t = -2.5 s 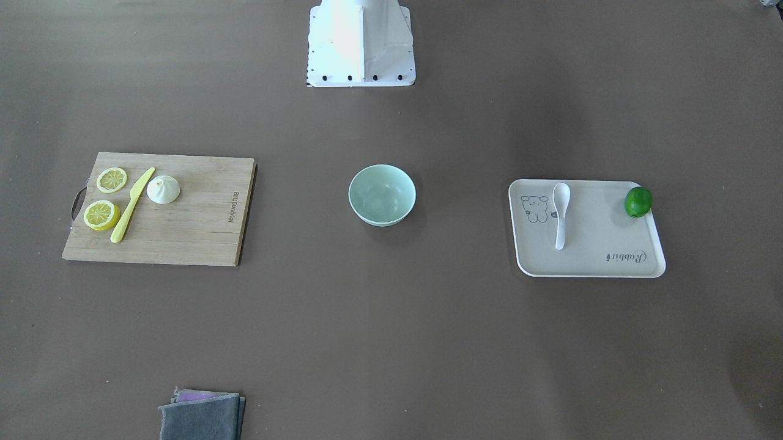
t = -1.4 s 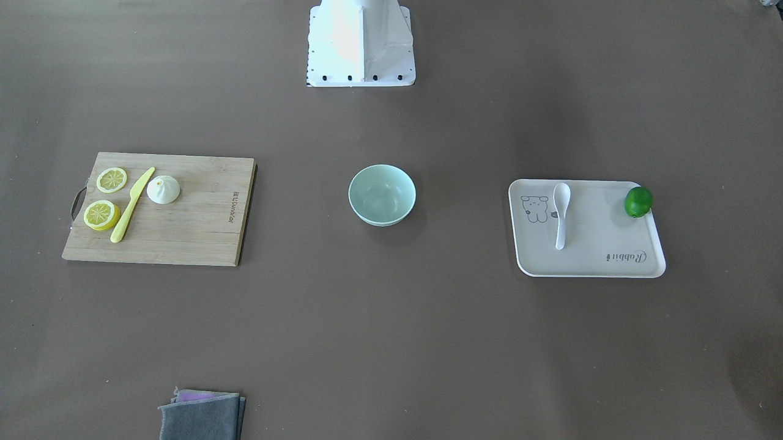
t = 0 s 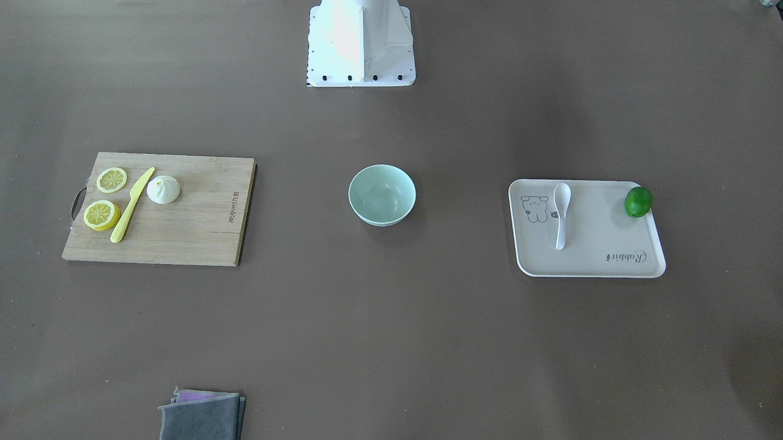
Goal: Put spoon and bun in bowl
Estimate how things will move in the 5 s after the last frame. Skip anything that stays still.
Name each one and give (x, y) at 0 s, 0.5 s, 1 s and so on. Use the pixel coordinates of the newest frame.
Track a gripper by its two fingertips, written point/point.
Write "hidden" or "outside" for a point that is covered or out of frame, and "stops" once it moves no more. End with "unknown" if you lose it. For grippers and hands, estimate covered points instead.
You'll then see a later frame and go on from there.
white ceramic spoon: (562, 211) (562, 211) (562, 211) (562, 211) (562, 211) (562, 211) (563, 212) (565, 212) (541, 211) (509, 209) (482, 207)
robot's left gripper: outside outside/(782, 162) (756, 207)/(703, 187) (649, 225)/(600, 215) (596, 224)/(552, 218) (577, 227)/(537, 220) (572, 226)/(536, 220) (561, 226)/(553, 224) (558, 227)/(550, 225) (514, 228)/(504, 227) (475, 218)/(466, 217)
robot's right gripper: outside outside outside outside outside outside (11, 164)/outside (20, 167)/outside (40, 167)/outside (101, 173)/(53, 180) (165, 188)/(119, 191)

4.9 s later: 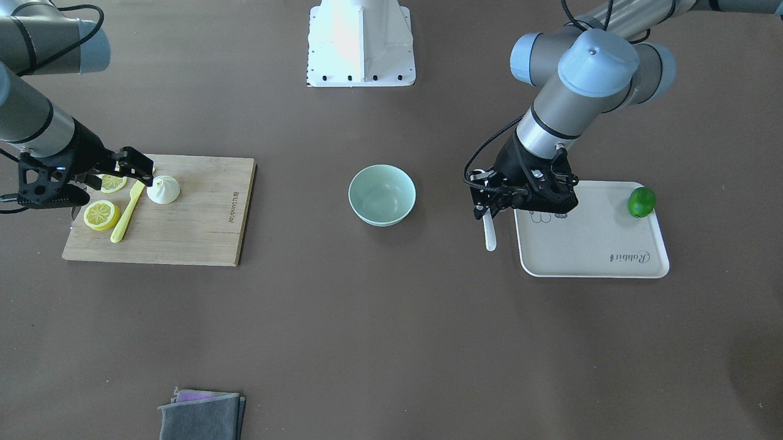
white ceramic spoon: (486, 208) (473, 204) (459, 201) (441, 198) (416, 196) (398, 200) (386, 207) (381, 210) stops
white steamed bun: (163, 189) (163, 189) (163, 189) (169, 186) (181, 178) (195, 174) (211, 173) (250, 176) (303, 182) (353, 187) (371, 186)
robot's left gripper: (483, 220)/(474, 219) (457, 212)/(448, 211) (450, 211)/(441, 210) (447, 210)/(438, 209) (419, 206)/(410, 205) (392, 207)/(383, 206) (381, 205)/(372, 204) (409, 216)/(368, 211) (490, 241)/(442, 232) (595, 254)/(543, 247) (631, 254)/(578, 247)
robot's right gripper: (149, 182)/(102, 186) (184, 196)/(140, 198) (184, 190)/(144, 192) (173, 187)/(162, 187) (180, 174)/(172, 175) (200, 173)/(194, 173) (216, 171)/(210, 172) (241, 169)/(235, 170) (301, 175)/(295, 176) (355, 184)/(349, 185) (375, 183)/(368, 183)

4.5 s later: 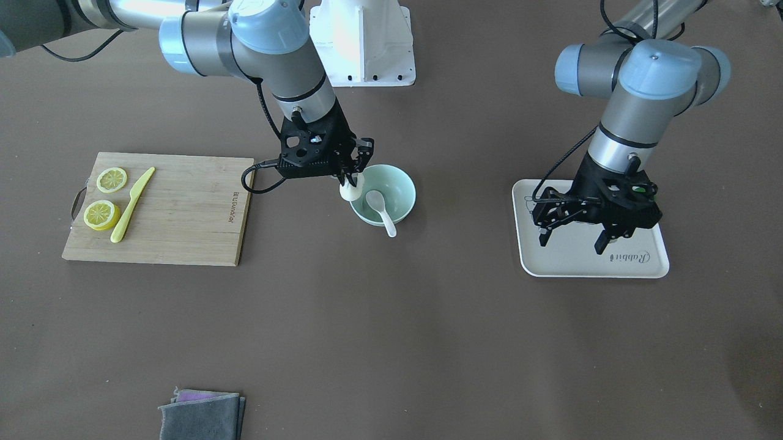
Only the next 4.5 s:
white steamed bun: (351, 187) (370, 186) (384, 193) (396, 205) stops
robot's left gripper: (587, 254)/(535, 246) (630, 254)/(577, 247) (635, 253)/(583, 247) (652, 242)/(602, 237) (734, 232)/(680, 222) outside outside outside outside outside
robot's right gripper: (351, 185)/(345, 185) (374, 183)/(367, 183) (397, 182)/(368, 182) (405, 177)/(359, 178) (346, 179)/(297, 182) (170, 202)/(114, 208) (7, 203)/outside outside outside outside

